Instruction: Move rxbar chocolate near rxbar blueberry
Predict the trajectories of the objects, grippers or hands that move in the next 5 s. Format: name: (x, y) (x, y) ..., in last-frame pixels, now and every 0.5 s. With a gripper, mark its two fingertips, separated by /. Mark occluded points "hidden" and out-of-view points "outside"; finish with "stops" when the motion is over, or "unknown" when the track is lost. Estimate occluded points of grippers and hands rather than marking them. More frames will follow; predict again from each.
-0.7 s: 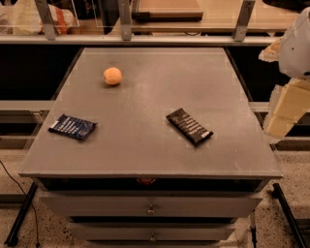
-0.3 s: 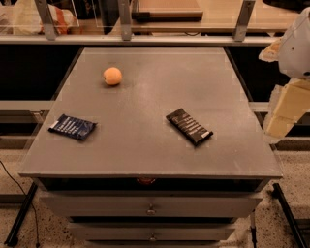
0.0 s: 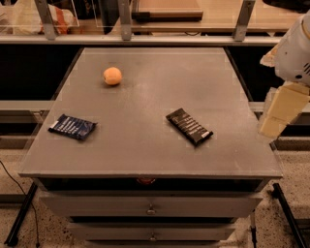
black chocolate rxbar: (189, 127) (189, 127) (189, 127) (189, 127) (189, 127) (189, 127) (189, 127) (189, 127) (189, 127) (189, 126) (191, 118)
robot gripper: (263, 139)/(262, 62) (245, 143)/(260, 76) (227, 147)/(246, 89) (228, 147)/(248, 89) (216, 149)/(236, 92) (200, 151)/(220, 97) (190, 151)/(209, 100) (186, 148)/(203, 103) (186, 142)/(198, 113) (188, 137)/(195, 122) (190, 128)/(197, 113)

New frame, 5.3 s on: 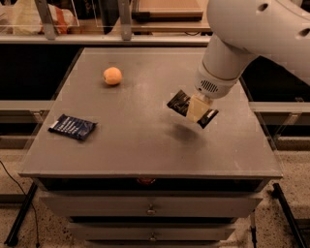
black chocolate rxbar: (192, 109) (188, 108) (168, 100) (146, 95) (145, 95) (124, 91) (102, 91) (84, 93) (71, 96) stops
robot gripper: (191, 120)/(198, 104) (188, 119)/(194, 104) (170, 112)/(175, 97) (150, 107)/(155, 91) (150, 107)/(154, 91) (131, 102)/(133, 87) (110, 100)/(111, 85) (93, 101)/(93, 86) (82, 103)/(80, 88) (79, 101)/(78, 87) (77, 101)/(75, 82)

